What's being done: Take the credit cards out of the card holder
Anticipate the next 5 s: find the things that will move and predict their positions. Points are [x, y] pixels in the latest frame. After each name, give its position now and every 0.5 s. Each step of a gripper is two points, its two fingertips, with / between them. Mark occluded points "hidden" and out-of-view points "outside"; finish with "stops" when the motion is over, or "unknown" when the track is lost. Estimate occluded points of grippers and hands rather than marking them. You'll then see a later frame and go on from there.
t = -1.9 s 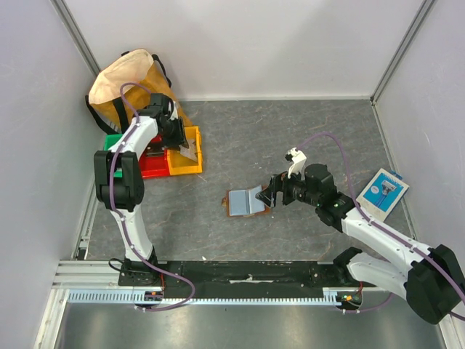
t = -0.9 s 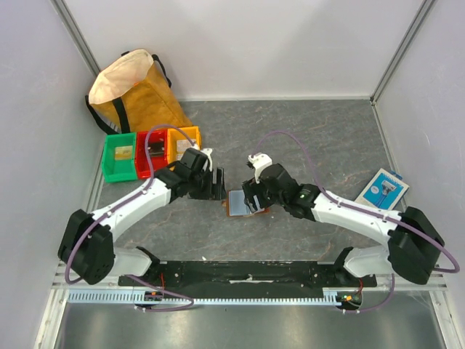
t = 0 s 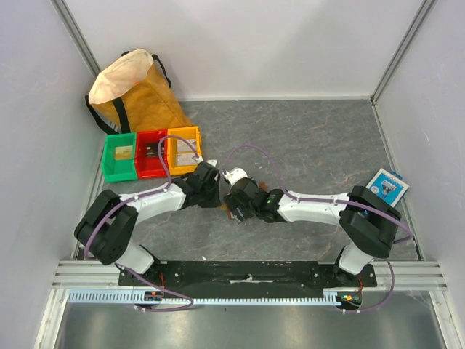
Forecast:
robot's left gripper: [219, 204]/[219, 204] [218, 209]/[218, 209] [218, 211]/[218, 211] [218, 212]/[218, 212] [217, 213]/[217, 213] [216, 216]/[216, 216] stops
robot's right gripper: [236, 212]/[252, 200] [233, 214]/[249, 202] [236, 211]/[250, 200] [232, 214]/[246, 202] [236, 210]/[246, 202] [250, 198]/[258, 193] [249, 189]/[260, 183] [230, 205]/[243, 193] [232, 215]/[246, 201] [233, 212]/[246, 200] [241, 205]/[253, 195]

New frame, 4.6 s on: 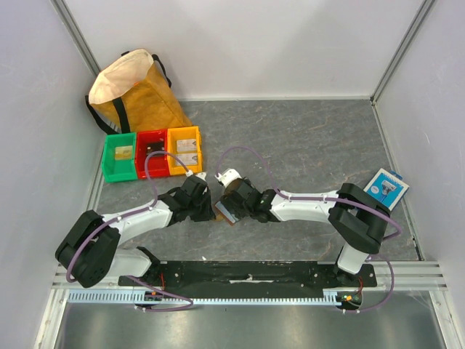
black credit card: [232, 208] [231, 209] [230, 211] [230, 211] hidden hidden hidden [246, 206] stops
robot's left gripper: [214, 217]/[214, 217] [213, 218]/[213, 218] [213, 218]/[213, 218] [213, 219]/[213, 219] [215, 220]/[215, 220] [212, 223]/[212, 223] [205, 210]/[211, 210] [212, 192]/[224, 191] [234, 202]/[243, 200] [235, 204]/[240, 202] [236, 206]/[239, 204]
robot's right gripper: [235, 209]/[249, 197] [235, 207]/[248, 196] [228, 215]/[241, 201] [230, 215]/[243, 201] [233, 208]/[245, 195] [241, 194]/[253, 184] [248, 196]/[261, 188] [249, 194]/[253, 192] [252, 206]/[255, 205] stops

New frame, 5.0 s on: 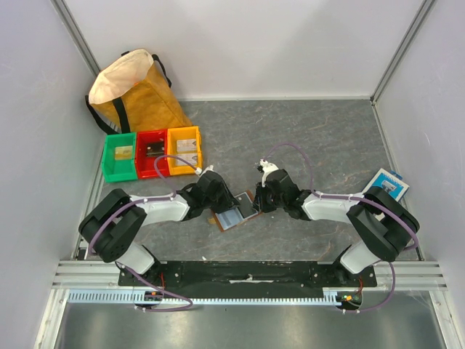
robot's left gripper: [235, 206]/[239, 204] [238, 206]/[238, 206] [235, 209]/[235, 209] [233, 211]/[233, 211] [232, 213]/[232, 213] [240, 209]/[240, 209] [239, 210]/[239, 210] [238, 210]/[239, 210] [239, 211]/[239, 211] stops

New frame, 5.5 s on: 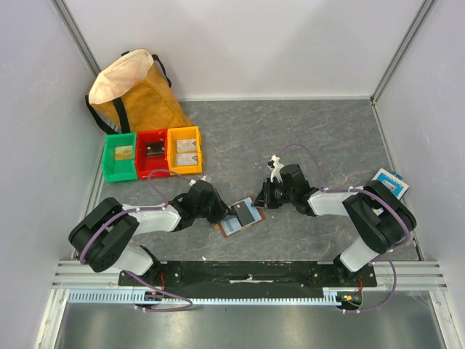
black credit card: [243, 214] [243, 214] [243, 214] [241, 215] [238, 216] [232, 217] [222, 207] [227, 188] [230, 180] [234, 183] [236, 190]
robot's left gripper: [236, 214]/[236, 214] [236, 214]/[236, 214] [235, 215]/[235, 215] [234, 215]/[236, 214] [236, 213]/[236, 213] [226, 216]/[226, 216] [216, 206]/[216, 206] [220, 188]/[220, 188] [224, 182]/[224, 182] [214, 179]/[222, 176] [212, 178]/[223, 183]
robot's right gripper: [252, 204]/[253, 204] [249, 209]/[249, 209] [250, 208]/[250, 208] [250, 208]/[250, 208] [250, 208]/[250, 208] [250, 208]/[250, 208] [248, 196]/[256, 196] [242, 185]/[250, 186] [240, 184]/[243, 185] [247, 184]/[247, 184] [248, 190]/[248, 190]

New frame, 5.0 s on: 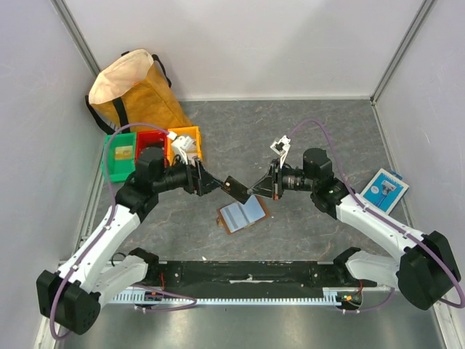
black credit card: [236, 190] [236, 194] [234, 192] [205, 175] [175, 158] [154, 147] [155, 148] hidden hidden hidden [155, 149]
robot's left gripper: [212, 178]/[223, 183] [226, 188]/[229, 194] [226, 189]/[226, 189] [180, 168]/[180, 168] [139, 147]/[139, 147] [154, 144]/[154, 144] [152, 145]/[156, 143] [136, 137]/[150, 132] [181, 161]/[198, 160] [207, 217]/[223, 217] [215, 218]/[220, 218]
robot's right gripper: [248, 191]/[248, 191] [247, 194]/[247, 194] [247, 193]/[248, 189] [247, 197]/[260, 186] [247, 202]/[262, 188] [248, 203]/[263, 190] [248, 204]/[264, 191] [251, 204]/[267, 192] [249, 210]/[265, 197] [241, 221]/[255, 209] [231, 225]/[244, 213]

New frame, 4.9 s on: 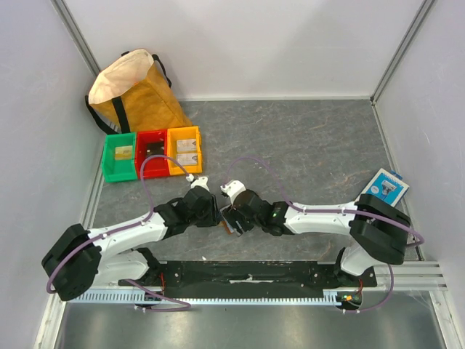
brown card holder: [243, 213] [242, 213] [241, 213] [239, 213] [238, 213] [237, 214] [236, 214] [236, 214] [235, 214] [235, 214] [238, 221]
robot's left gripper: [214, 218]/[221, 218] [217, 219]/[217, 219] [213, 222]/[213, 222] [213, 223]/[213, 223] [213, 223]/[213, 223] [213, 223]/[213, 223] [213, 223]/[213, 223] [212, 225]/[212, 225] [212, 227]/[212, 227] [212, 228]/[212, 228] [210, 230]/[210, 230]
robot's right gripper: [232, 225]/[245, 212] [237, 221]/[245, 214] [245, 212]/[255, 207] [243, 206]/[256, 198] [228, 228]/[242, 214] [231, 226]/[244, 213] [232, 224]/[244, 211] [228, 229]/[241, 214] [233, 220]/[244, 209] [227, 226]/[239, 212] [229, 227]/[240, 214]

